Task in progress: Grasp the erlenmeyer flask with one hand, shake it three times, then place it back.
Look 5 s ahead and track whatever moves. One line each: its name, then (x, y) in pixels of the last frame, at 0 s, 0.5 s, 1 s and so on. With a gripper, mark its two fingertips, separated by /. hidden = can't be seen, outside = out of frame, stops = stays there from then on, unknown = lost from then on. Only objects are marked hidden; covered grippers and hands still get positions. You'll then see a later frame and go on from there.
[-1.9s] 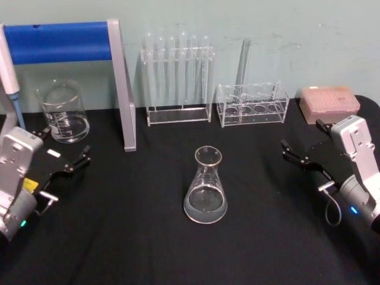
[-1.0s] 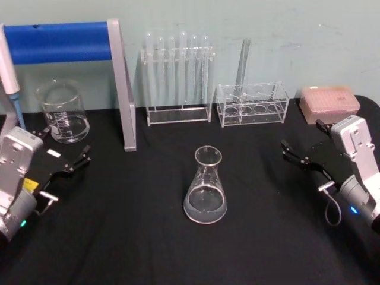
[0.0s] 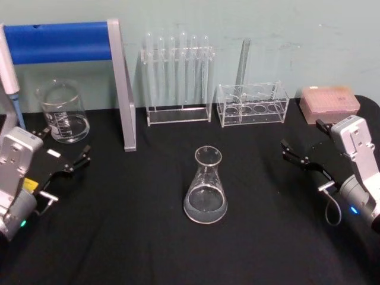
robot's right gripper: (286, 142)/(319, 122) (286, 142)/(319, 122) (278, 147)/(310, 127) (252, 170)/(280, 149) (226, 186)/(250, 160) (206, 180)/(230, 153) (191, 173)/(215, 147) (188, 173)/(211, 148) (188, 173)/(212, 148) (192, 168)/(207, 152) (194, 166)/(205, 154)

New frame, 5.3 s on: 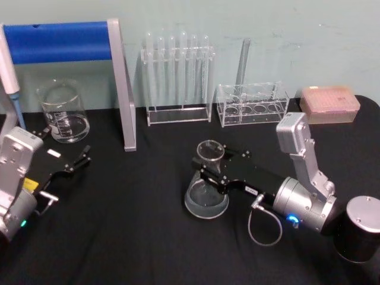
glass erlenmeyer flask: (207, 182) (213, 167) (208, 164) (190, 177) (166, 197) (193, 173) (236, 147) (268, 132) (250, 140) (210, 161) (182, 177)
robot's right gripper: (197, 159)/(208, 148) (205, 138)/(217, 127) (203, 136)/(215, 125) (170, 155)/(183, 142) (150, 175)/(161, 160) (172, 155)/(184, 141) (229, 118)/(243, 108) (268, 102)/(283, 94) (248, 108)/(262, 100) (189, 139)/(202, 127) (164, 160)/(176, 145)

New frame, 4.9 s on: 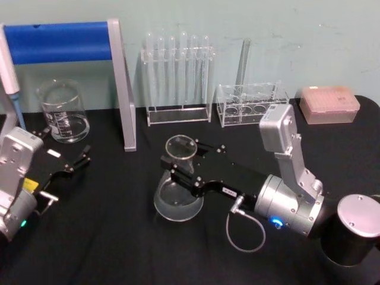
glass erlenmeyer flask: (179, 180) (197, 164) (246, 132) (272, 120) (267, 125) (231, 145) (194, 175) (181, 190) (201, 172) (239, 144) (272, 126)
robot's right gripper: (166, 157)/(178, 143) (185, 140)/(198, 127) (239, 103)/(254, 94) (276, 90)/(291, 83) (264, 95)/(279, 87) (223, 118)/(236, 108) (177, 154)/(189, 140) (162, 173)/(173, 157) (183, 151)/(195, 138) (235, 114)/(248, 104) (272, 97)/(287, 90)

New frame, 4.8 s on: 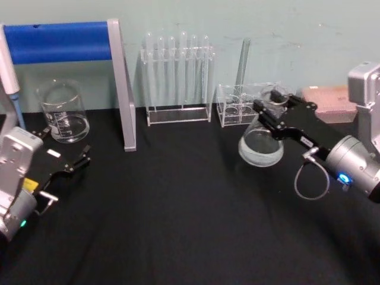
glass erlenmeyer flask: (265, 129) (283, 123) (260, 133) (237, 142) (231, 147) (231, 156) (229, 165) (228, 174) (227, 180) stops
robot's right gripper: (259, 102)/(273, 94) (279, 96)/(293, 89) (263, 101)/(277, 93) (230, 115)/(244, 106) (224, 120)/(237, 110) (224, 130)/(237, 121) (220, 147)/(232, 137) (218, 153)/(231, 144) (217, 156)/(229, 147) (217, 158)/(230, 149) (215, 159)/(231, 146)

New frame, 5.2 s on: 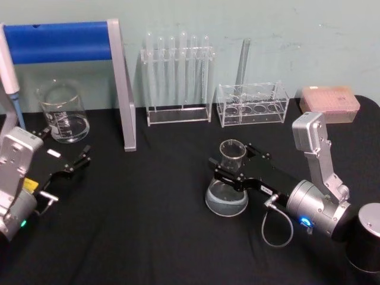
robot's right gripper: (212, 161)/(234, 145) (210, 163)/(237, 143) (220, 166)/(246, 145) (238, 182)/(263, 158) (263, 162)/(292, 143) (277, 135)/(311, 118) (274, 132)/(308, 113) stops

